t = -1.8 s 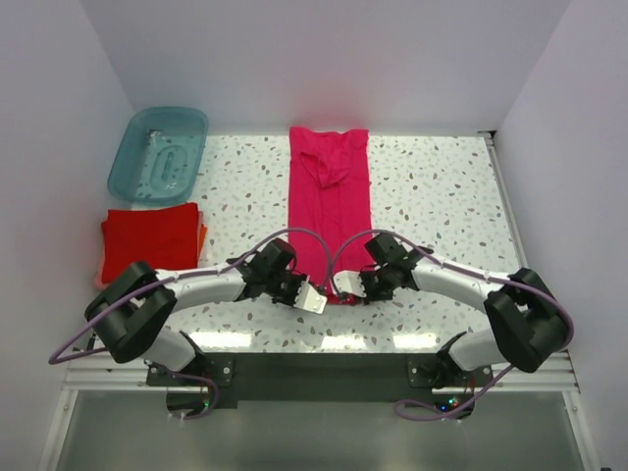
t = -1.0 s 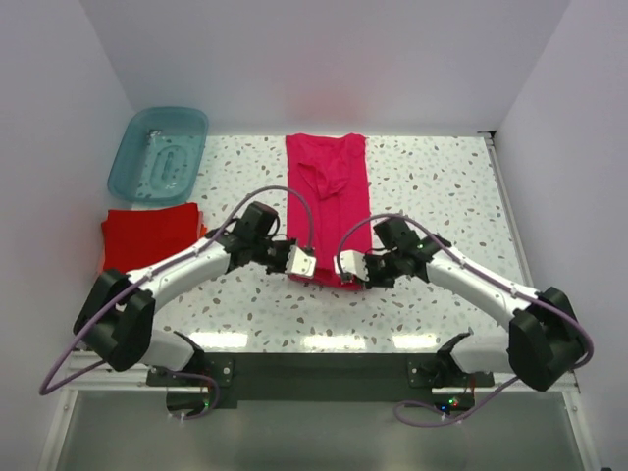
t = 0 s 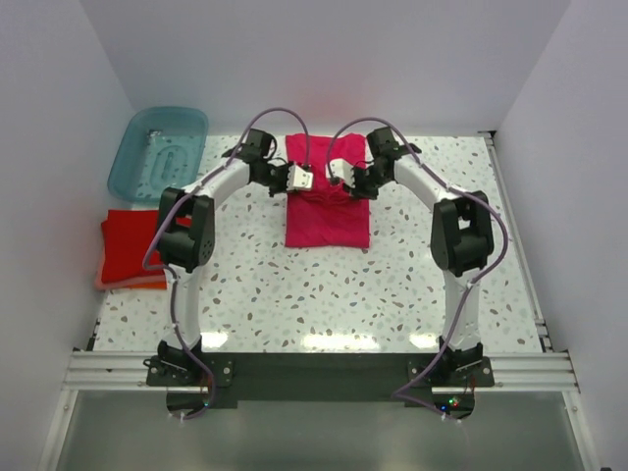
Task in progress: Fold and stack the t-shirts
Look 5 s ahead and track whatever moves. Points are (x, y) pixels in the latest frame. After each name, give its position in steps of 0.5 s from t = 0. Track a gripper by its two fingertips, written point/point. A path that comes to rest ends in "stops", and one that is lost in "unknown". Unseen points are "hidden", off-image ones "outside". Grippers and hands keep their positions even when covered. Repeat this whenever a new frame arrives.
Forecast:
magenta t-shirt: (327, 191) (327, 191) (327, 189) (327, 189) (327, 189) (327, 189) (327, 189) (328, 192) (325, 200) (325, 207) (325, 207)
robot's left gripper: (300, 191)/(300, 191) (301, 190)/(301, 190) (302, 180)/(302, 187) (280, 173)/(286, 187) (278, 229)/(287, 234) (284, 233)/(291, 236) (288, 239)/(288, 239) (286, 241)/(286, 241) (283, 254)/(283, 254) (275, 253)/(282, 259) (287, 245)/(288, 263)
robot's right gripper: (351, 199)/(351, 199) (353, 197)/(353, 197) (357, 195)/(357, 187) (365, 193)/(371, 183) (364, 236)/(372, 233) (364, 241)/(368, 240) (365, 240)/(365, 240) (371, 241)/(371, 241) (372, 245)/(372, 245) (375, 253)/(382, 248) (362, 264)/(364, 250)

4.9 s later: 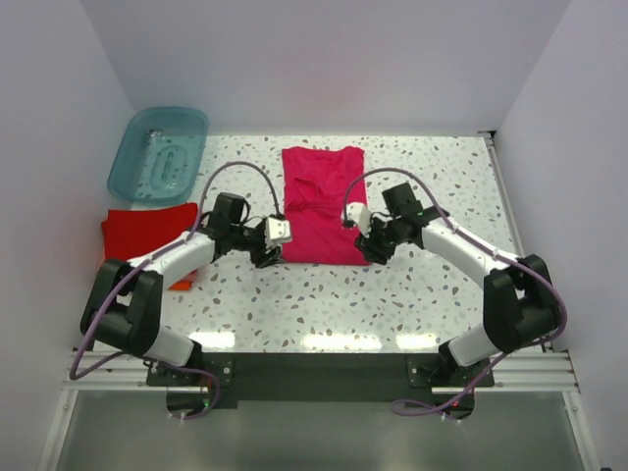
magenta t-shirt: (325, 207) (325, 207) (325, 207) (325, 204) (327, 197) (334, 258) (331, 253) (331, 243) (328, 235) (327, 224) (327, 224)
robot's left gripper: (284, 243)/(286, 260) (291, 252)/(288, 269) (290, 253)/(288, 260) (292, 235)/(292, 235) (293, 237)/(293, 237) (288, 283)/(288, 283) (296, 218)/(296, 218) (301, 208)/(301, 208) (293, 202)/(293, 202) (288, 195)/(288, 195) (263, 187)/(270, 191)
robot's right gripper: (365, 259)/(368, 247) (362, 267)/(361, 253) (362, 262)/(362, 261) (365, 239)/(365, 239) (373, 230)/(373, 230) (384, 273)/(384, 273) (374, 229)/(374, 229) (369, 218)/(369, 218) (367, 211)/(367, 211) (362, 192)/(363, 192) (361, 183)/(373, 173)

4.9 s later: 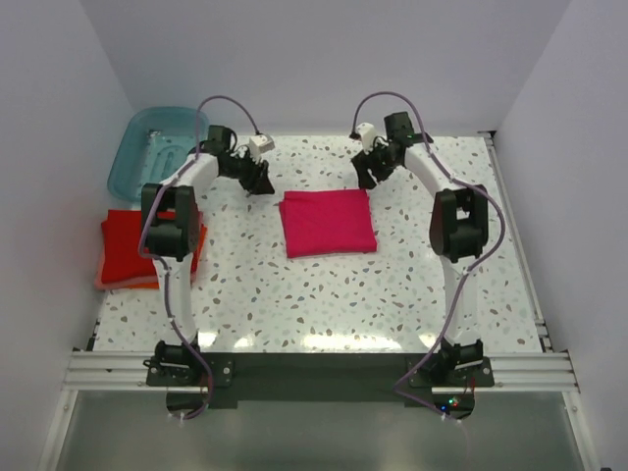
robot's left gripper: (270, 184)/(275, 191) (280, 191)/(288, 191) (289, 194)/(289, 194) (276, 188)/(282, 186) (300, 243)/(304, 241) (284, 245)/(288, 242) (239, 204)/(251, 203) (235, 215)/(248, 213) (237, 217)/(251, 215) (262, 225)/(276, 215) (285, 232)/(295, 216)
robot's right gripper: (360, 187)/(372, 175) (357, 196)/(365, 192) (350, 220)/(357, 219) (344, 208)/(350, 207) (330, 241)/(335, 242) (355, 247)/(359, 249) (317, 224)/(324, 218) (280, 255)/(286, 243) (283, 246)/(283, 246) (290, 235)/(290, 235) (286, 231)/(286, 231)

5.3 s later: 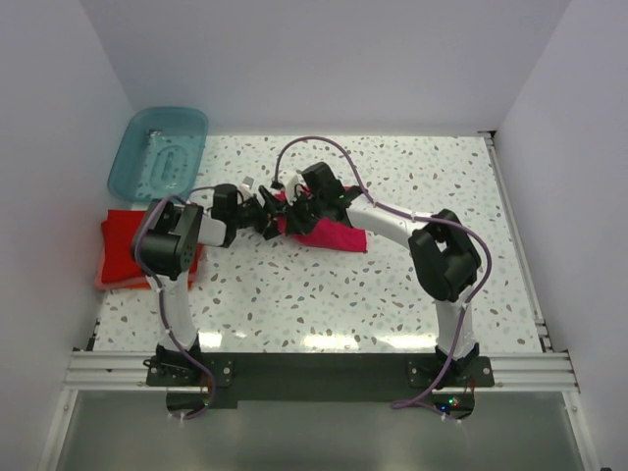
magenta t-shirt: (322, 219) (320, 220) (318, 223) (283, 249) (244, 252) (212, 241) (197, 226) (181, 222) (167, 230) (159, 237) (159, 240)
robot's left gripper: (290, 226)/(297, 211) (292, 212)/(298, 201) (293, 214)/(294, 213) (259, 234)/(260, 234) (228, 233)/(229, 233) (207, 215)/(208, 216) (197, 199)/(198, 200) (170, 196)/(171, 196) (144, 206)/(145, 206) (110, 216)/(135, 216) (155, 155)/(189, 167)
robot's right gripper: (286, 232)/(286, 232) (284, 231)/(284, 231) (279, 231)/(280, 230) (294, 230)/(310, 206) (321, 241)/(338, 216) (325, 243)/(342, 216) (327, 244)/(344, 217) (327, 244)/(344, 217) (327, 245)/(344, 217) (328, 245)/(344, 218) (353, 226)/(375, 204)

